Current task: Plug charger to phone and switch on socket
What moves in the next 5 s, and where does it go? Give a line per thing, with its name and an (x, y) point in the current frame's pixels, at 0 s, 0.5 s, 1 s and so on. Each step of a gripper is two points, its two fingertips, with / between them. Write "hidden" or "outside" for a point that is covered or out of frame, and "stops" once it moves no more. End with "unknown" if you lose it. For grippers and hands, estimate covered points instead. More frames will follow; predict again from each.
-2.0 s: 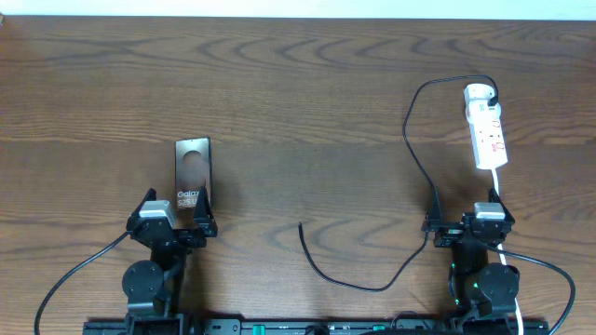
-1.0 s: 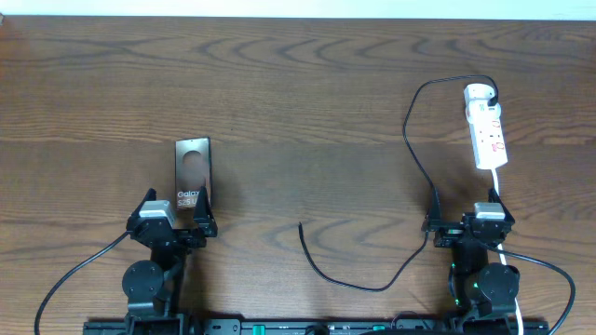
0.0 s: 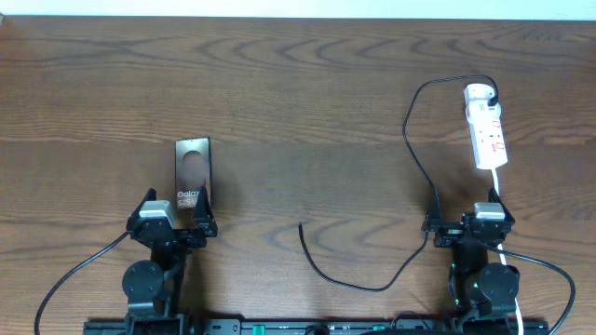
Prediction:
robot's left gripper: (158, 190)/(204, 189) (158, 190)/(204, 189) (158, 190)/(204, 189) (158, 190)/(204, 189) (158, 190)/(204, 189) (158, 190)/(204, 189) (158, 190)/(204, 189) (158, 190)/(204, 189) (159, 190)/(204, 189) (140, 174)/(191, 164) (156, 147)/(202, 135)

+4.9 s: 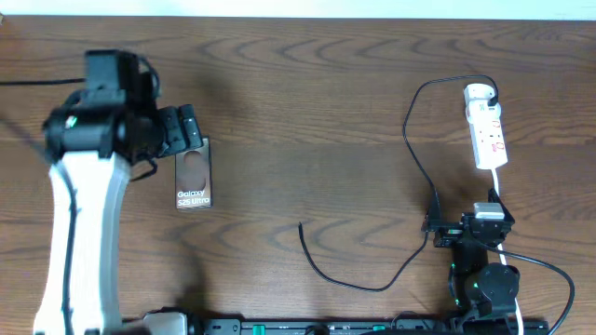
robot's left gripper: (151, 144)/(198, 132) (180, 153)/(198, 149) (163, 149)/(207, 140) (162, 149)/(207, 144) (168, 162)/(211, 156) (168, 157)/(211, 152) (175, 167)/(215, 162) (175, 168)/(215, 164) (176, 175)/(216, 172) stops

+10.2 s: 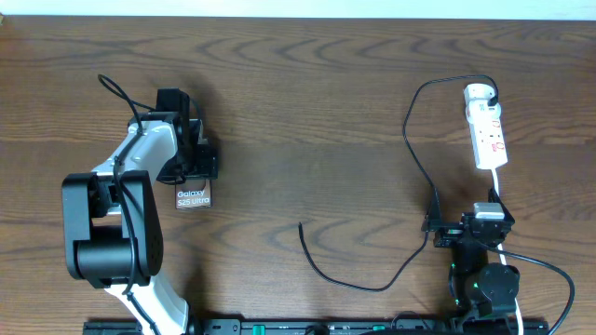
Galaxy smartphone: (194, 173) (194, 173) (194, 173) (194, 173) (194, 173) (194, 173) (194, 173) (192, 170) (190, 164) (197, 150) (220, 145)
robot's left gripper: (180, 175)/(212, 174) (180, 175)/(211, 174) (180, 175)/(213, 174) (180, 175)/(212, 174) (181, 175)/(210, 174) (181, 175)/(210, 174) (181, 175)/(210, 174) (181, 174)/(210, 174) (178, 168)/(208, 167) (183, 148)/(214, 146) (211, 151)/(237, 143)

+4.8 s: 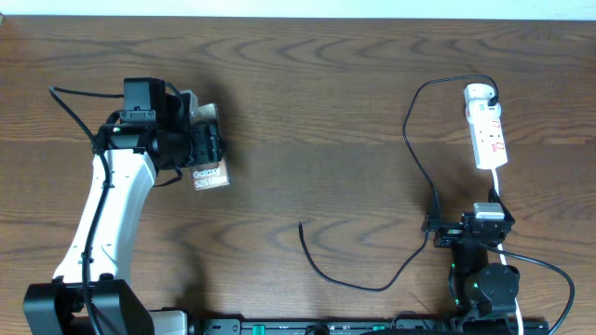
Galaxy smartphone: (207, 147) (240, 142) (239, 136) (238, 130) (234, 130) (220, 142) (218, 146) (219, 145) (218, 145) (220, 149) (226, 157)
robot's left gripper: (196, 150)/(225, 145) (233, 150)/(250, 132) (238, 149)/(236, 113) (242, 150)/(235, 112) (238, 144)/(232, 107) (216, 152)/(221, 120) (217, 156)/(223, 123) (220, 156)/(224, 123) (221, 157)/(224, 123) (220, 161)/(221, 126) (222, 172)/(228, 138)
robot's right gripper: (436, 189)/(489, 190) (436, 189)/(489, 190) (436, 189)/(489, 190) (436, 189)/(489, 190) (436, 189)/(489, 190) (436, 189)/(489, 190) (442, 184)/(497, 188) (433, 182)/(481, 174) (366, 137)/(384, 105) (298, 139)/(302, 134) (276, 148)/(285, 147)

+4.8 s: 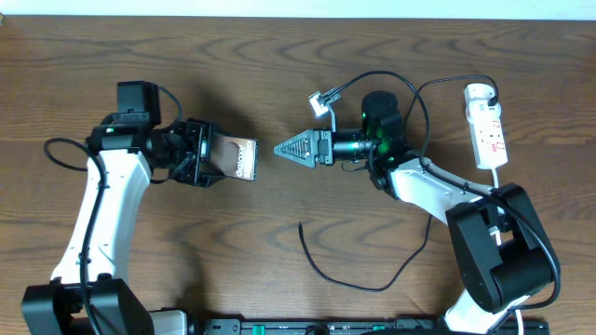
Galaxy smartphone: (223, 155) (229, 160) (237, 164) (250, 167) (251, 167) (251, 167) (251, 167) (251, 167) (267, 145) (294, 109) (310, 81)
robot's left gripper: (222, 170)/(227, 136) (223, 175)/(230, 142) (232, 178)/(237, 145) (245, 182)/(249, 149) (246, 182)/(249, 149) (246, 182)/(249, 149) (245, 182)/(249, 149) (245, 182)/(249, 149) (244, 189)/(249, 146) (256, 153)/(271, 113) (272, 102)/(288, 71)
robot's right gripper: (276, 149)/(285, 147) (272, 153)/(283, 154) (255, 163)/(270, 165) (244, 171)/(258, 172) (246, 171)/(256, 171) (248, 171)/(255, 171) (251, 172)/(254, 172) (253, 171)/(253, 172) (254, 171)/(254, 171) (288, 138)/(288, 138) (317, 77)/(317, 78)

